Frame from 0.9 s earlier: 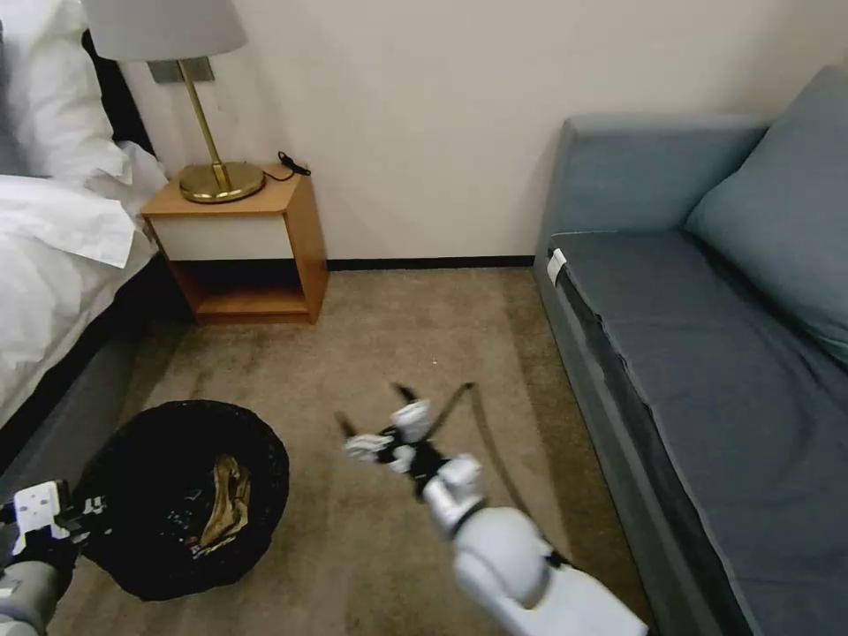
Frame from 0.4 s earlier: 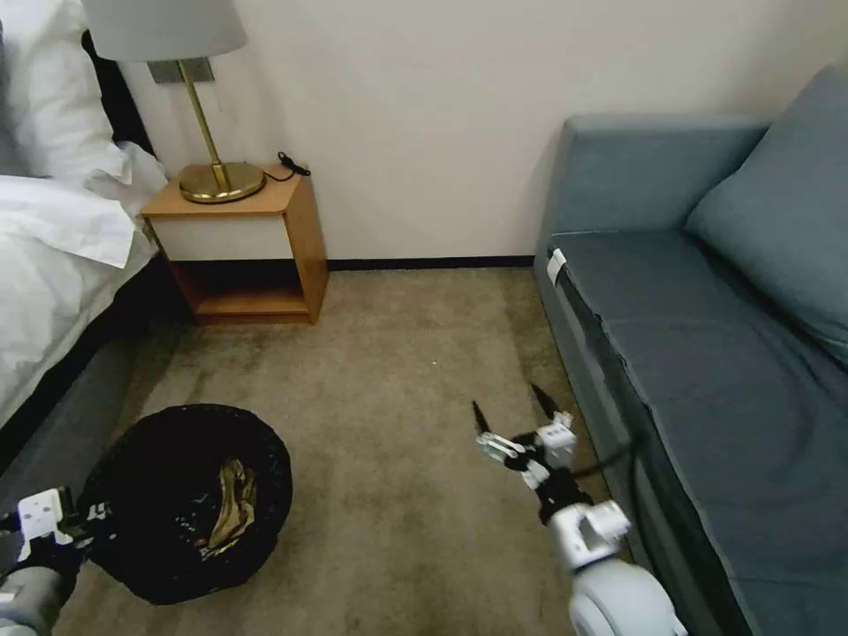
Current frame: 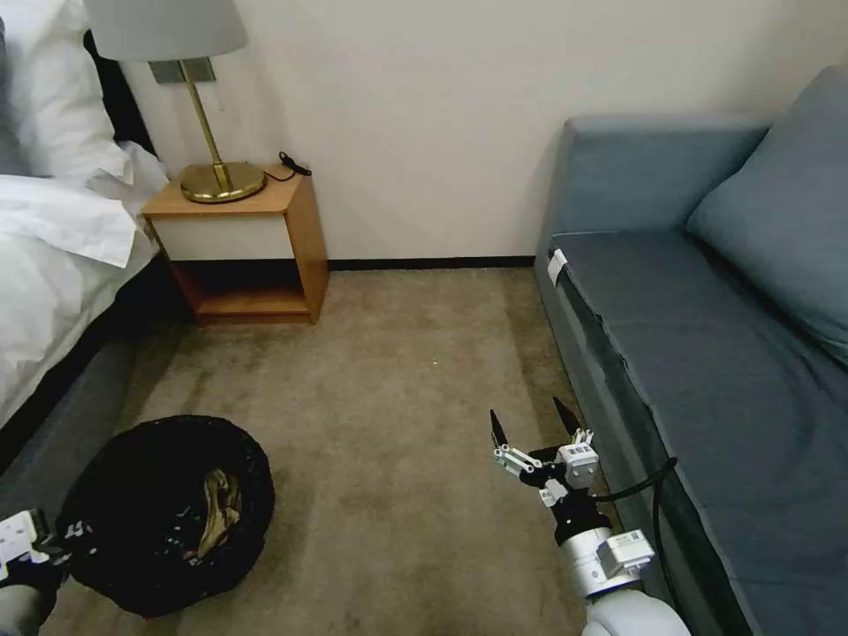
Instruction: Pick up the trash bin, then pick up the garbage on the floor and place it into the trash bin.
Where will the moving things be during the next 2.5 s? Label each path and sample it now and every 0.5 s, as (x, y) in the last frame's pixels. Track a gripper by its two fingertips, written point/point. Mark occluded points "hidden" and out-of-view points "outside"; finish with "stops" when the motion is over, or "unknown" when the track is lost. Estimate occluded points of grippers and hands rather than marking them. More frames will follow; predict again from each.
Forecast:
trash bin with black liner: (166, 515) (184, 525) (172, 525) stops
robot's left gripper: (90, 510)/(92, 509) (109, 526)/(113, 523) (65, 556)/(107, 529) (72, 464)/(147, 439) (163, 417)/(234, 411) (196, 411)/(267, 409)

